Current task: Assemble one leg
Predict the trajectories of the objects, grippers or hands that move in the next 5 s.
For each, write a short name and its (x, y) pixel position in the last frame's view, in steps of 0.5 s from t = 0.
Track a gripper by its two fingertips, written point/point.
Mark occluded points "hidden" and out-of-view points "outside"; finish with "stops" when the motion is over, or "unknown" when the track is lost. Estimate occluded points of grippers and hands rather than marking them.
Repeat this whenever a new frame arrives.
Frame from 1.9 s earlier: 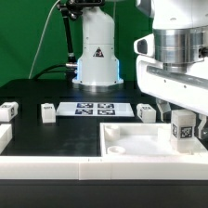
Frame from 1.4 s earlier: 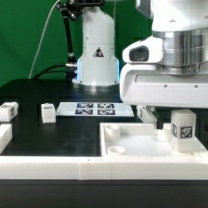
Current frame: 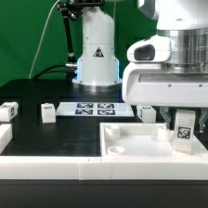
gripper: (176, 129)/(194, 130) (178, 127)/(192, 132) (183, 127)/(189, 134) (186, 127)/(189, 134) (180, 124)/(199, 137) (172, 126)/(206, 135) (167, 130)/(206, 130) (173, 131)/(197, 130) (175, 131)/(193, 131) (174, 130)/(192, 132) (176, 130)/(188, 134)

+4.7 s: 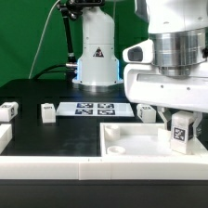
gripper: (175, 130)/(191, 133) (178, 129)/(187, 135) (181, 129)/(186, 135) (174, 127)/(198, 139) (168, 130)/(206, 134) (163, 133)/(202, 131) (174, 133)/(192, 132) (173, 132)/(190, 134) (174, 130)/(184, 135) (174, 130)/(184, 137) (166, 129)/(195, 138)

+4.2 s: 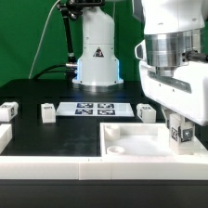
gripper: (175, 130)/(183, 135) (171, 128)/(189, 140) (163, 130)/(198, 136) (160, 133)/(200, 133) (160, 136)/(197, 132) (169, 134)/(188, 133) (172, 133)/(189, 134) (176, 132)/(188, 136) (173, 132)/(190, 138) (166, 132)/(203, 138) (164, 135)/(203, 134)

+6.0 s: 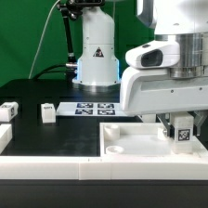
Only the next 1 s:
white table leg with tags: (182, 134) (174, 134) (164, 133)
white square tabletop: (150, 143) (142, 141) (133, 140)
gripper: (174, 136)/(190, 134) (170, 133)/(186, 135) (153, 133)/(167, 136)

